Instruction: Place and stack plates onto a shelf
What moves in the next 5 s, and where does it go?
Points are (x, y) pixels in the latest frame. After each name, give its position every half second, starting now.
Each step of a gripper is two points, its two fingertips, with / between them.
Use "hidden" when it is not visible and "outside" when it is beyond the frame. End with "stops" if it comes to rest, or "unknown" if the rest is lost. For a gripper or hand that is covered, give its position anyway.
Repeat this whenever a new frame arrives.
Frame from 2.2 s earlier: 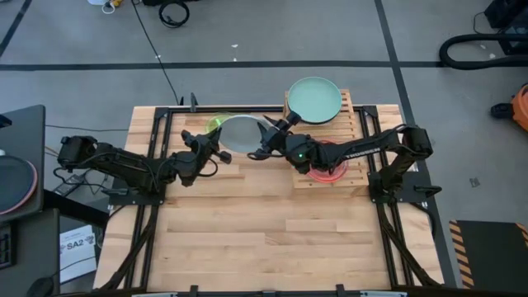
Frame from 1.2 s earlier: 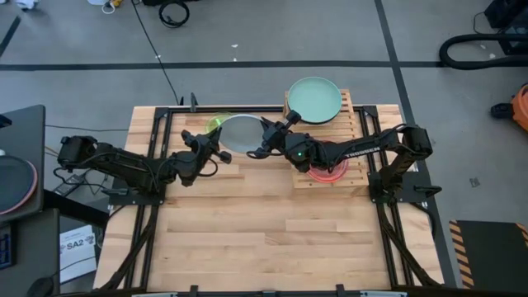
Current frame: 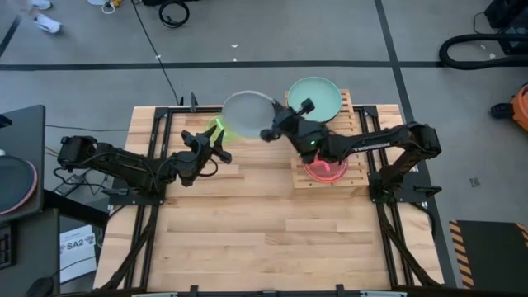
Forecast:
light grey plate: (249, 115) (283, 72) (307, 70) (313, 88) (314, 95) stops
robot's right gripper: (273, 101)/(273, 101) (311, 63)/(312, 63) (334, 64)/(334, 64) (338, 83)/(339, 83) (337, 90)/(337, 90) (335, 91)/(337, 91) (335, 91)/(338, 91) (335, 91)/(344, 91) (336, 92)/(346, 92) (335, 82)/(345, 81) (310, 110)/(318, 104)

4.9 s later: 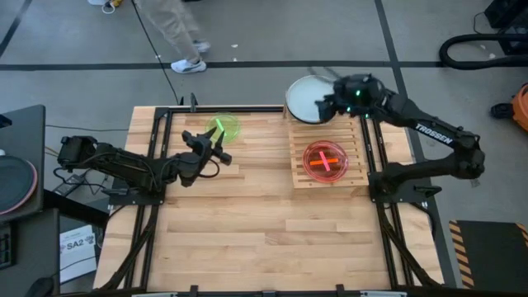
translucent green plate: (223, 128) (223, 128) (223, 128) (223, 128) (223, 128) (223, 128) (223, 128) (222, 127) (220, 126) (223, 129) (236, 140)
robot's left gripper: (217, 128)/(224, 132) (231, 132)/(236, 138) (226, 136)/(230, 142) (218, 140)/(220, 147) (218, 138)/(220, 144) (221, 139)/(223, 146) (221, 138)/(224, 144) (221, 138)/(223, 143) (221, 140)/(221, 141) (227, 141)/(227, 141) (237, 155)/(237, 155)
robot's right gripper: (316, 100)/(325, 95) (296, 143)/(302, 134) (281, 160)/(286, 151) (274, 165)/(279, 155) (273, 164)/(278, 154) stops

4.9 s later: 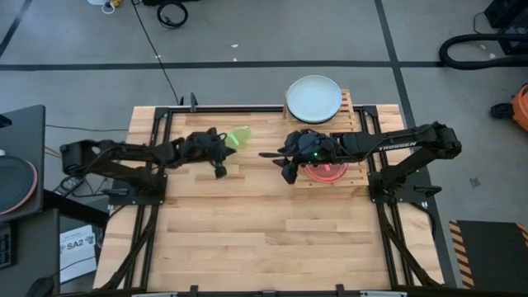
translucent green plate: (235, 139) (241, 148) (223, 129) (222, 127) (221, 127) (223, 127) (225, 127) (225, 127) (225, 128) (232, 109) (278, 107)
robot's left gripper: (235, 151)/(235, 151) (238, 164)/(238, 165) (223, 148)/(223, 148) (222, 147)/(222, 147) (222, 147)/(222, 147) (222, 147)/(222, 147) (223, 146)/(223, 146) (223, 146)/(223, 146) (223, 146)/(222, 147) (228, 150)/(228, 154) (230, 154)/(231, 158)
robot's right gripper: (273, 161)/(278, 152) (268, 151)/(273, 142) (265, 124)/(272, 117) (255, 121)/(262, 114) (241, 123)/(248, 116) (240, 123)/(247, 118) (241, 123)/(246, 119) (243, 121)/(244, 120) (243, 121)/(243, 121) (249, 107)/(250, 107) (292, 90)/(292, 90)

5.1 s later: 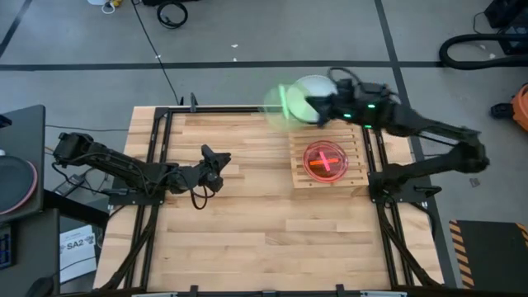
translucent green plate: (288, 107) (328, 149) (328, 158) stops
robot's left gripper: (230, 154)/(231, 158) (230, 154)/(231, 158) (230, 154)/(231, 158) (230, 154)/(231, 158) (230, 154)/(231, 158) (230, 154)/(231, 158) (230, 154)/(231, 158) (239, 168)/(240, 174) (230, 149)/(233, 156) (218, 148)/(220, 157) (175, 125)/(177, 133)
robot's right gripper: (303, 96)/(303, 96) (341, 137)/(341, 137) (342, 145)/(343, 145) (341, 147)/(341, 147) (340, 147)/(342, 146) (340, 144)/(344, 142) (340, 142)/(345, 139) (307, 135)/(311, 131) (284, 138)/(285, 132) (320, 128)/(318, 121) (357, 128)/(354, 121)

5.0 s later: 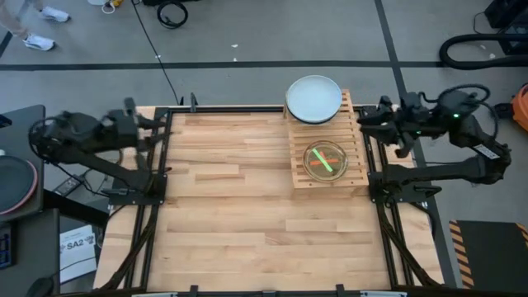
robot's left gripper: (175, 125)/(177, 133) (170, 142)/(170, 150) (187, 158)/(187, 165) (194, 164)/(194, 172) (197, 152)/(199, 159) (203, 157)/(204, 163) (206, 160)/(207, 166) stops
robot's right gripper: (357, 128)/(354, 121) (353, 139)/(351, 131) (360, 148)/(358, 141) (359, 154)/(357, 147) (360, 154)/(357, 146) (360, 154)/(357, 147) (360, 156)/(357, 148) (349, 161)/(346, 154) (338, 163)/(337, 155) (336, 162)/(335, 153) (332, 157)/(333, 149)

